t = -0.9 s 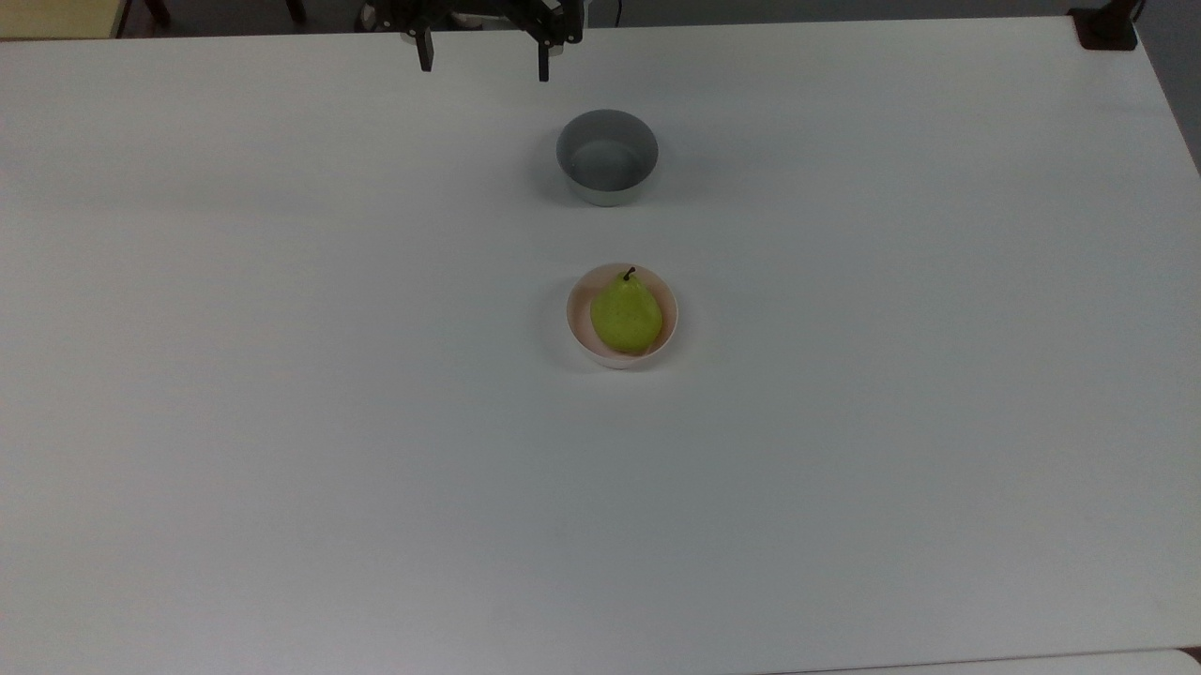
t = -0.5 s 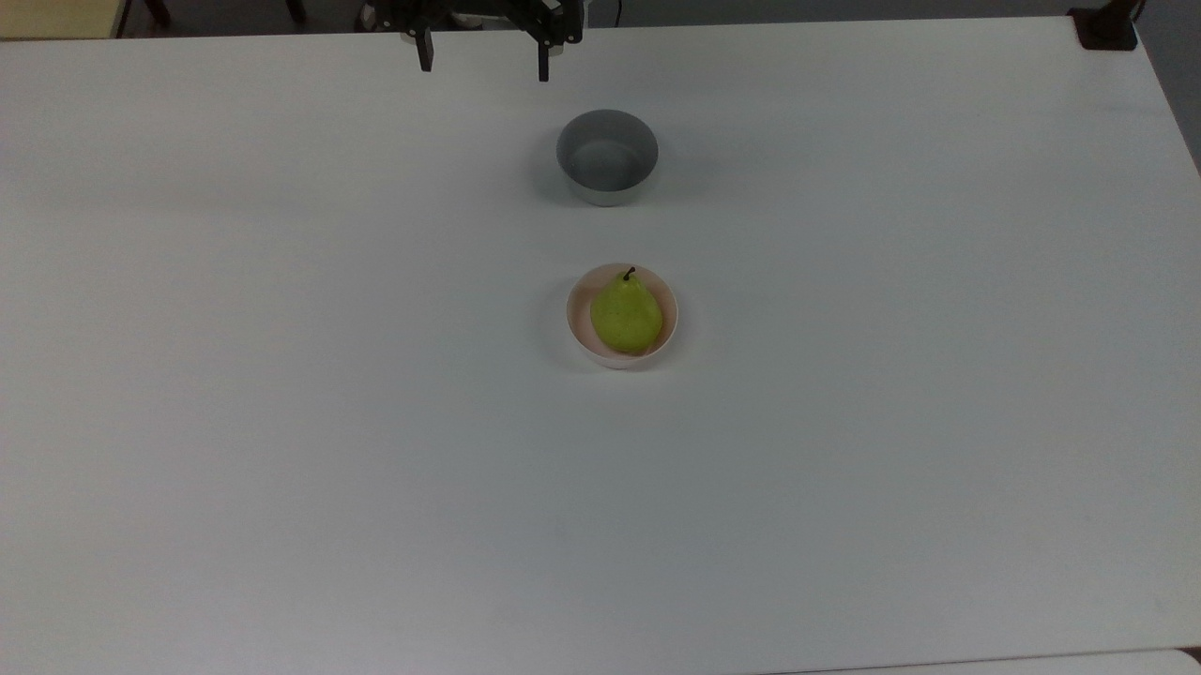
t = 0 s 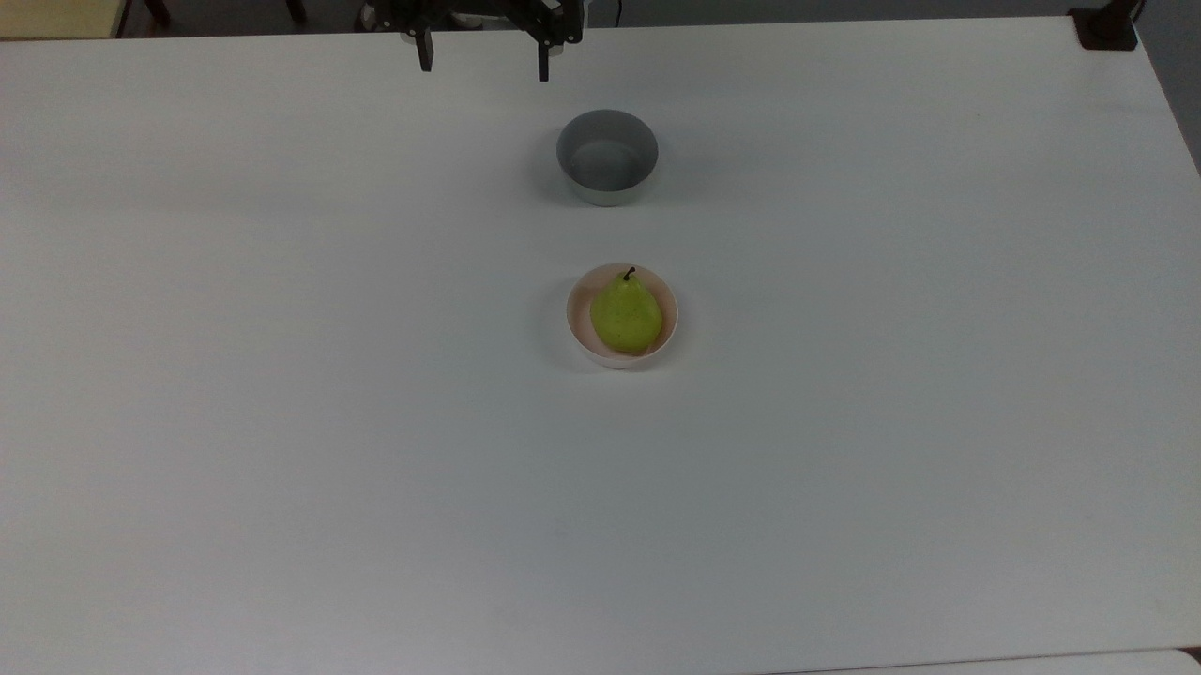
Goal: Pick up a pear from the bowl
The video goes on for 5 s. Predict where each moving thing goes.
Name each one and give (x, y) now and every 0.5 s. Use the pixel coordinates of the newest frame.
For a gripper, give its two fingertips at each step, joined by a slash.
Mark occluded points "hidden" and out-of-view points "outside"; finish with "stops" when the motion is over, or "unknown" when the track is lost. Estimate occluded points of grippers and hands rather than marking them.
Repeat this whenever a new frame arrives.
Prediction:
gripper: (434, 65)/(542, 76) (434, 66)/(543, 77) (442, 67)/(550, 77) (537, 99)/(644, 97) (561, 193)/(660, 188) (592, 260)/(680, 252) (596, 290)/(679, 281) (593, 306)/(664, 298) (602, 308)/(654, 302) stops

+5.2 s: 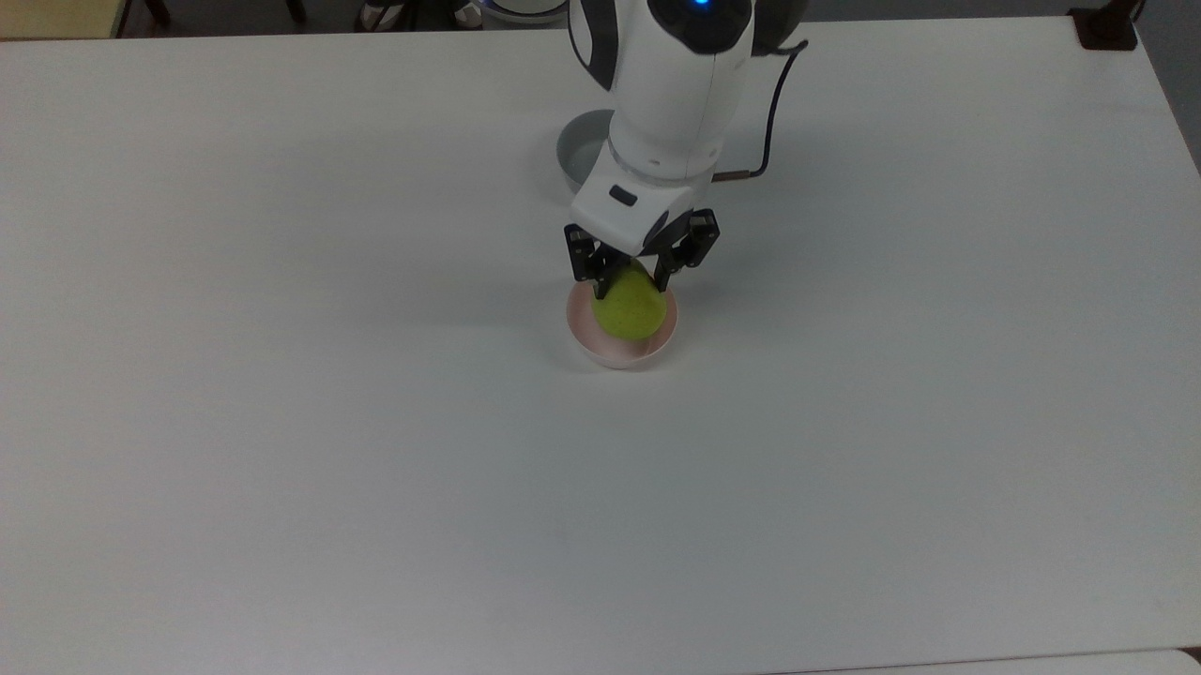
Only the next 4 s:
green pear: (629, 300) (625, 226) (517, 209) (386, 228) (352, 284) (361, 323) (366, 334) stops
gripper: (605, 296)/(660, 290) (598, 223)/(660, 218) (501, 203)/(565, 198) (311, 201)/(378, 198) (314, 278)/(375, 275) (331, 322)/(387, 318) (322, 322)/(398, 316) (359, 274)/(455, 270) (468, 96)/(574, 104)

